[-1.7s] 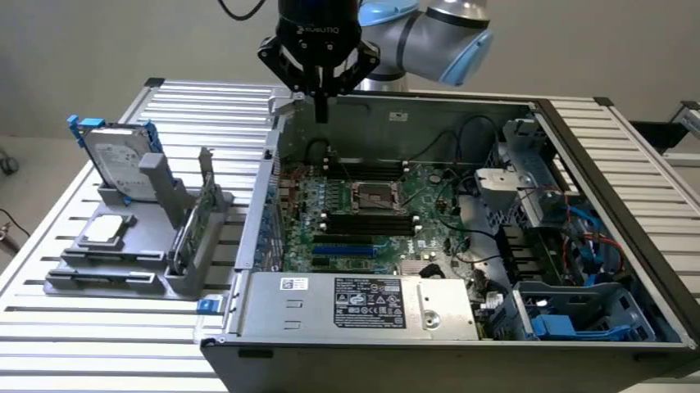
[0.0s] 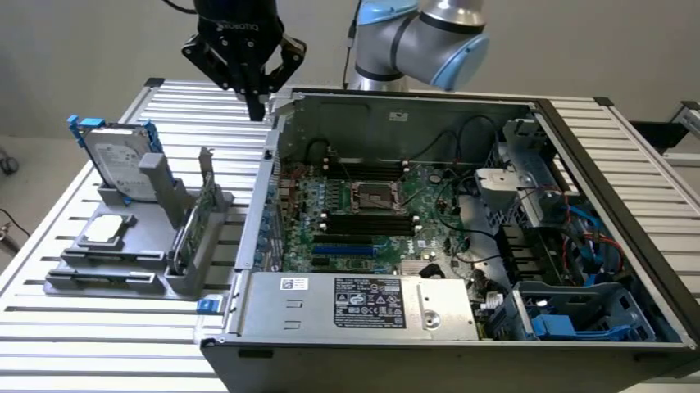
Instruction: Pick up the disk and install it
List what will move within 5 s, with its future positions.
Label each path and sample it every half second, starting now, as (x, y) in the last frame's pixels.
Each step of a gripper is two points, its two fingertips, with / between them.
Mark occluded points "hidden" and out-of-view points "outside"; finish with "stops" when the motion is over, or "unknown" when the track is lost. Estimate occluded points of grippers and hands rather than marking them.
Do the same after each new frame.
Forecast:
gripper: (262, 123)/(261, 122) (243, 122)/(243, 122) (226, 120)/(225, 120) (209, 115)/(209, 115) (193, 111)/(193, 111) (178, 107)/(178, 107) (163, 103)/(163, 103) (149, 100)/(148, 100) (133, 99)/(133, 99) (118, 100)/(118, 100) (104, 102)/(103, 102)

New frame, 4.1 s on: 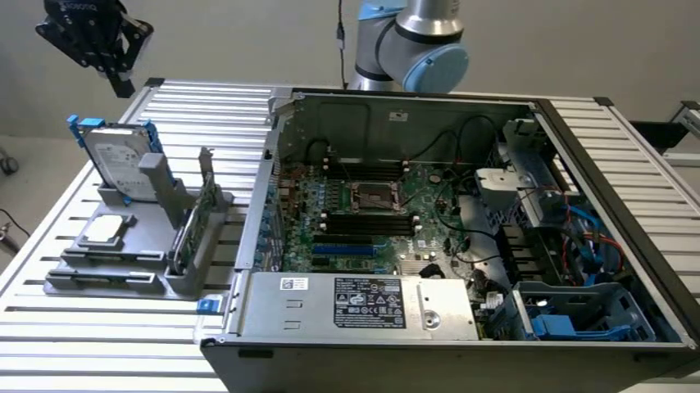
gripper: (130, 99)/(130, 99) (115, 100)/(115, 100) (101, 102)/(101, 102) (89, 103)/(89, 103) stops

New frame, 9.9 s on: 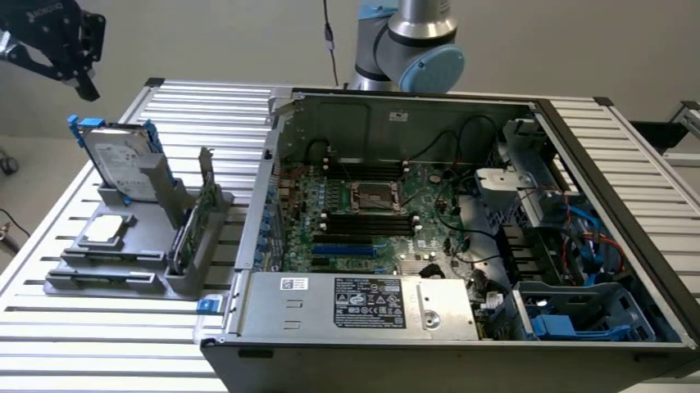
gripper: (94, 103)/(94, 103) (95, 104)/(94, 104) (95, 105)/(95, 105) (96, 106)/(96, 106) (95, 106)/(95, 107) (92, 106)/(92, 107) (89, 107)/(89, 107) (92, 104)/(87, 111) (97, 104)/(87, 119) (100, 109)/(89, 125) (102, 114)/(91, 130)

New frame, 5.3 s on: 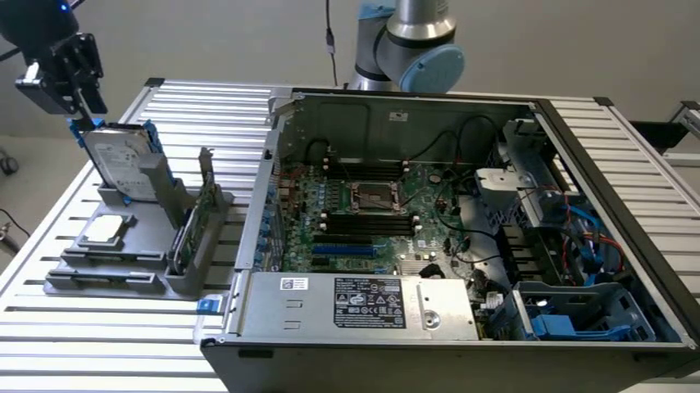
gripper: (102, 117)/(91, 133) (103, 122)/(92, 138) (104, 126)/(94, 143) (106, 131)/(96, 148) (108, 135)/(98, 152) stops

